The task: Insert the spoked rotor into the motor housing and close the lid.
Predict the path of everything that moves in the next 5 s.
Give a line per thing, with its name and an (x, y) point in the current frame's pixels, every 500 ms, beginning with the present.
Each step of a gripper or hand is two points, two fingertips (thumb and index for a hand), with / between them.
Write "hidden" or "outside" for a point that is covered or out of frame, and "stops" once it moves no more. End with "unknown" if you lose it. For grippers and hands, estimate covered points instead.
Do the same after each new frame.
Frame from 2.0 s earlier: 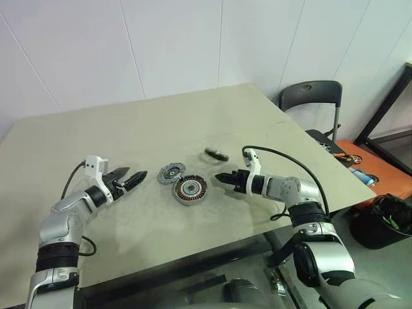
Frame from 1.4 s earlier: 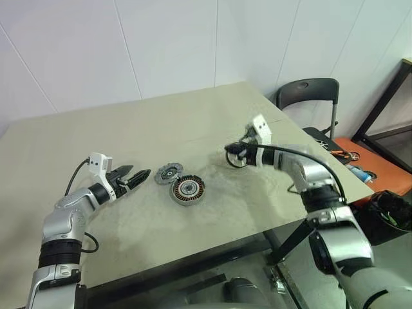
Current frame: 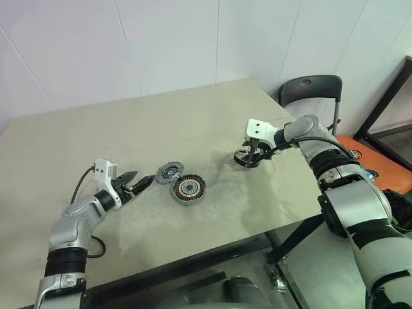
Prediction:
left gripper: (138, 171)/(155, 176) (136, 174)/(154, 178) (134, 178)/(152, 182) (133, 179)/(152, 182) (132, 180)/(151, 183) (131, 182)/(150, 184) (131, 182)/(150, 185) (132, 182)/(151, 185) (135, 180)/(154, 182) (140, 176)/(158, 179) (145, 172)/(163, 176)
right gripper: (244, 160)/(242, 145) (249, 164)/(244, 150) (250, 166)/(245, 154) (250, 168)/(246, 156) (247, 170)/(245, 158) (244, 171)/(243, 159) (241, 170)/(241, 160) (237, 167)/(238, 159) (235, 157)/(237, 152) (242, 162)/(245, 160) (263, 170)/(265, 172)

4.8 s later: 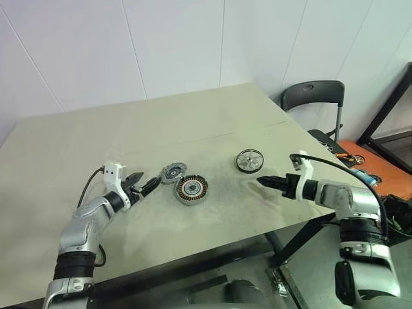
spoked rotor: (250, 161) (252, 162) (249, 161) (247, 161) (247, 161) (246, 160) (244, 160) (232, 158) (201, 154) (191, 178) (185, 183)
left gripper: (144, 173)/(162, 177) (147, 171)/(165, 175) (147, 171)/(164, 176) (147, 171)/(164, 177) (147, 171)/(165, 177) (147, 172)/(165, 177) (148, 173)/(165, 178) (150, 172)/(166, 177) (153, 168)/(167, 175) (154, 170)/(168, 177) (153, 175)/(168, 183)
right gripper: (256, 179)/(259, 180) (273, 156)/(275, 160) (259, 158)/(262, 162) (249, 158)/(252, 162) (250, 157)/(253, 162) (252, 159)/(254, 163) (251, 159)/(253, 163) (241, 158)/(243, 161) (211, 154)/(213, 158) (201, 175)/(203, 179) (191, 178)/(195, 182)

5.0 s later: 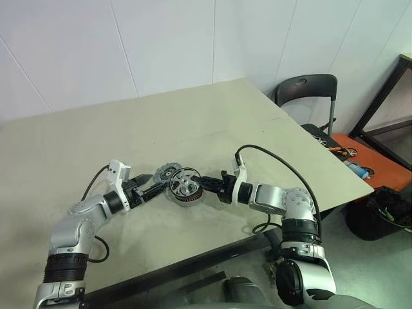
spoked rotor: (185, 183) (186, 183) (187, 183) (188, 185) (189, 186) (189, 187) (189, 189) (191, 189) hidden hidden (244, 170)
round motor housing with copper coils: (187, 191) (187, 191) (187, 191) (187, 191) (188, 191) (189, 191) (189, 191) (191, 191) hidden hidden (244, 173)
grey round lid: (168, 173) (168, 173) (167, 173) (168, 171) (169, 169) (170, 169) (173, 172) (176, 171) (198, 165) (219, 158) (229, 155)
right gripper: (191, 178)/(195, 182) (192, 178)/(196, 182) (194, 179)/(197, 182) (193, 180)/(197, 184) (193, 181)/(197, 185) (197, 178)/(201, 182) (211, 167)/(215, 168) (193, 181)/(200, 178) (201, 180)/(206, 178) (209, 179)/(212, 178) (212, 178)/(215, 178)
human hand: outside outside outside outside outside outside outside (247, 120)/(242, 124) (241, 141)/(235, 144) (236, 163)/(229, 163) (278, 158)/(265, 158)

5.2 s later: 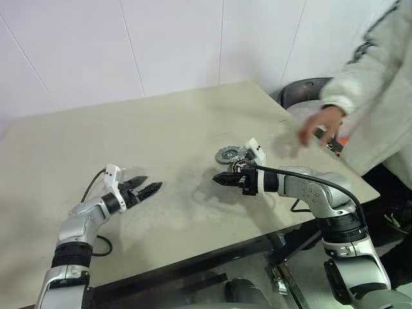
spoked rotor: (244, 170) (246, 170) (248, 171) (248, 171) (247, 171) (244, 169) (233, 169) (208, 163) (194, 173) (192, 180) (192, 186)
round motor housing with copper coils: (244, 173) (246, 173) (248, 173) (248, 173) (246, 173) (243, 172) (232, 171) (208, 165) (194, 175) (192, 182) (192, 188)
grey round lid: (229, 155) (230, 155) (231, 155) (232, 155) (230, 156) (230, 152) (221, 152) (199, 147) (188, 157) (186, 163) (186, 167)
left gripper: (148, 176)/(162, 182) (153, 173)/(168, 179) (156, 172)/(171, 178) (154, 175)/(170, 181) (155, 175)/(171, 181) (156, 172)/(173, 178) (157, 172)/(174, 177) (157, 173)/(174, 178) (157, 174)/(174, 179) stops
right gripper: (212, 178)/(215, 178) (241, 173)/(248, 166) (257, 181)/(256, 165) (259, 187)/(257, 170) (256, 185)/(254, 168) (250, 181)/(248, 165) (237, 179)/(237, 163) (213, 175)/(216, 159) (199, 185)/(204, 170) (197, 193)/(201, 177) (197, 200)/(201, 182)
human hand: (321, 144)/(305, 145) (409, 176)/(403, 170) outside outside outside outside outside outside outside outside outside

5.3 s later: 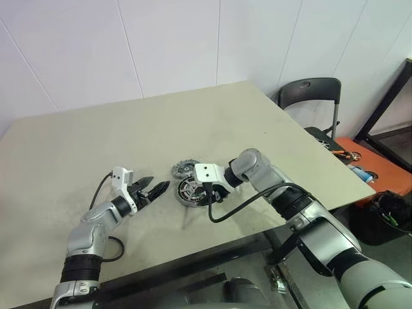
grey round lid: (186, 169) (186, 169) (183, 169) (183, 169) (183, 169) (186, 167) (195, 166) (208, 173) (220, 180) (221, 187) (222, 186)
left gripper: (154, 177)/(170, 181) (155, 176)/(171, 180) (150, 155)/(167, 165) (153, 162)/(170, 171) (157, 165)/(175, 175) (159, 168)/(176, 178) (159, 172)/(175, 181) (160, 173)/(177, 181) (161, 174)/(178, 182) (162, 179)/(178, 187) (162, 180)/(178, 188)
right gripper: (197, 203)/(200, 185) (190, 171)/(185, 160) (210, 179)/(202, 171) (212, 185)/(204, 179) (210, 187)/(202, 181) (208, 187)/(201, 182) (204, 187)/(203, 181) (205, 194)/(203, 185) (205, 201)/(204, 190) (199, 200)/(199, 188) (200, 193)/(198, 180)

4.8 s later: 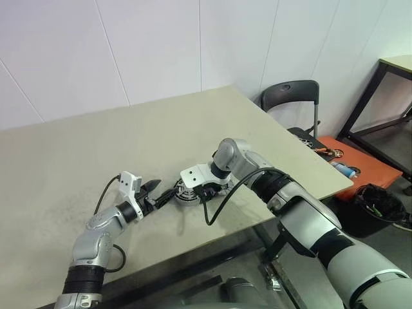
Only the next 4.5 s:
left gripper: (162, 180)/(178, 188) (162, 180)/(178, 189) (166, 167)/(182, 177) (171, 154)/(187, 165) (170, 164)/(183, 179) (170, 169)/(182, 184) (170, 173)/(181, 189) (169, 173)/(180, 189) (168, 173)/(180, 189) (165, 175)/(177, 191)
right gripper: (199, 201)/(198, 187) (202, 182)/(196, 170) (218, 188)/(216, 184) (233, 194)/(236, 198) (233, 191)/(236, 195) (230, 191)/(233, 195) (232, 191)/(234, 195) (237, 193)/(240, 197) (232, 189)/(235, 192) (233, 185)/(235, 189)

